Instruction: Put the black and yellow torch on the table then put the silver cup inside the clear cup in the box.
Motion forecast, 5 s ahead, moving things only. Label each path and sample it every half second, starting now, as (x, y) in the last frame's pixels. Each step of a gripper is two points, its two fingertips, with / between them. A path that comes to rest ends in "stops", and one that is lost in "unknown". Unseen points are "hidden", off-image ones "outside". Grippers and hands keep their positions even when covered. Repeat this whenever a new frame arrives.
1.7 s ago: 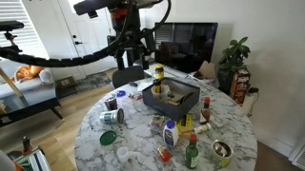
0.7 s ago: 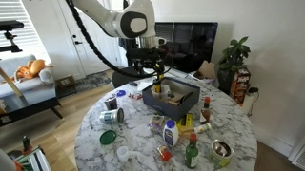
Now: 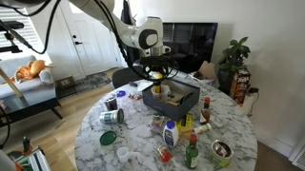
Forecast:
black and yellow torch: (158, 91) (158, 91) (158, 91) (158, 89) (155, 81) (149, 79) (142, 104) (142, 123) (144, 120) (145, 122) (145, 122)
gripper: (163, 81)/(150, 80) (165, 84)/(152, 82) (162, 87)/(154, 86) (162, 85)/(154, 84) (160, 71)/(152, 70) (153, 65)/(143, 65) (147, 95)/(137, 94) (148, 111)/(138, 110) (152, 109)/(137, 107) (150, 105)/(134, 102) (142, 97)/(128, 93)

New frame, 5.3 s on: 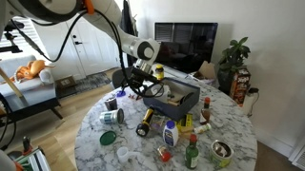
silver cup: (112, 117) (112, 117) (112, 117) (111, 117) (115, 111) (124, 97) (134, 78) (145, 76) (156, 79) (159, 91) (160, 94)
gripper: (136, 100)/(123, 95) (129, 111)/(117, 105) (123, 113)/(113, 108) (118, 112)/(115, 111) (117, 108)/(117, 108) (122, 88)/(122, 88) (128, 66)/(127, 66) (146, 69)/(145, 69) (152, 73)/(152, 73) (156, 77)/(154, 77) (159, 72)/(149, 75)

